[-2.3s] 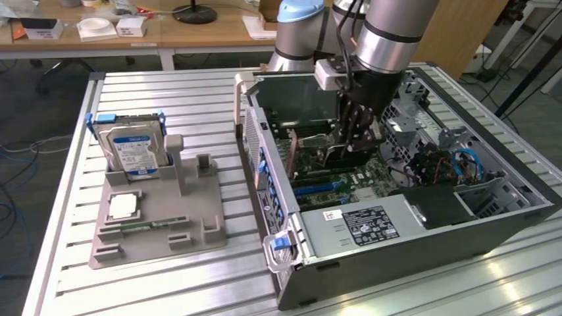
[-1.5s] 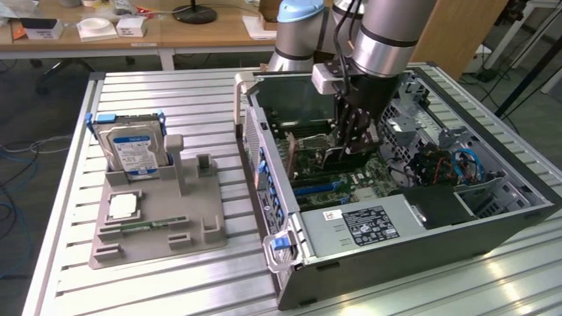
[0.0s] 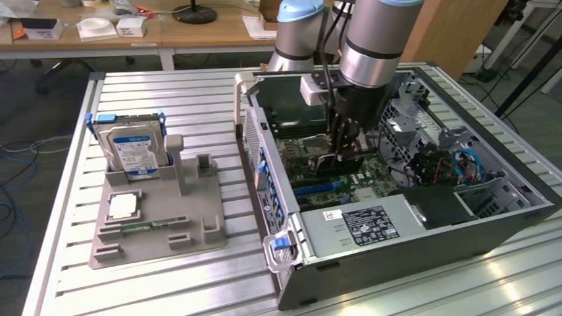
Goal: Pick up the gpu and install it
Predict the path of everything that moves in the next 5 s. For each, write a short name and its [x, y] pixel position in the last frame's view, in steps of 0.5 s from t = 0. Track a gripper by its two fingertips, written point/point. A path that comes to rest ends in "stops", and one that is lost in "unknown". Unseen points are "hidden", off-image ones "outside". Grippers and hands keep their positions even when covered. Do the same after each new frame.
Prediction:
graphics card: [324, 167] [323, 169] [322, 171] [321, 173] [320, 174] stops
gripper: [333, 158]/[336, 165] [332, 160]/[335, 167] [333, 163]/[336, 169] [331, 164]/[335, 171] [329, 165]/[332, 171] [328, 165]/[331, 172] stops

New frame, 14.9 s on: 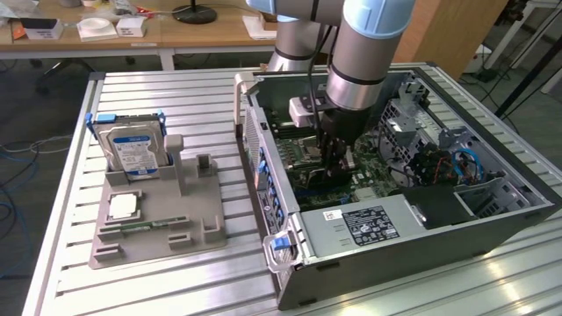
gripper: [323, 173]/[326, 179] [323, 173]/[326, 180] [323, 173]/[326, 180] [323, 173]/[326, 180] [322, 171]/[327, 182] [324, 165]/[329, 177] [327, 161]/[330, 168] stops

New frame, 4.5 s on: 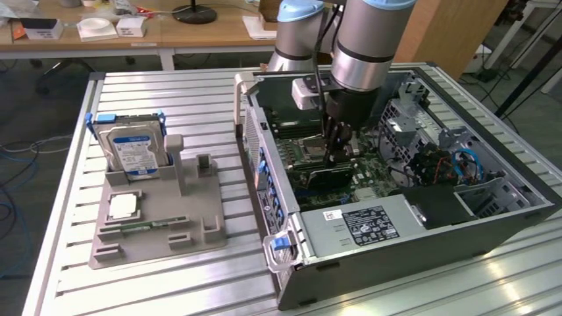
gripper: [329, 164]/[329, 165] [329, 164]/[329, 165] [325, 166]/[326, 166] [323, 169]/[323, 169] [320, 170]/[321, 170] stops

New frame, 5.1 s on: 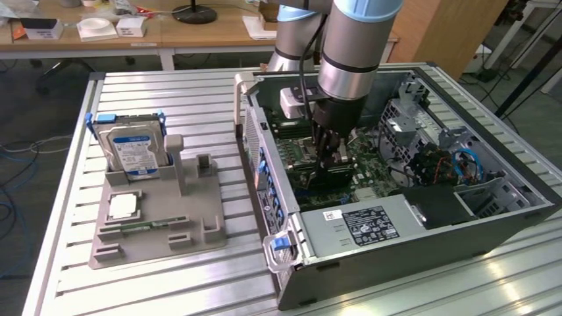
gripper: [319, 172]/[320, 172] [320, 169]/[320, 170] [321, 166]/[321, 166] [321, 163]/[321, 163] [318, 161]/[318, 161] [312, 160]/[312, 160] [309, 159]/[309, 160] [305, 159]/[305, 159] [303, 159]/[303, 159] [300, 158]/[300, 159] [296, 159]/[296, 159]

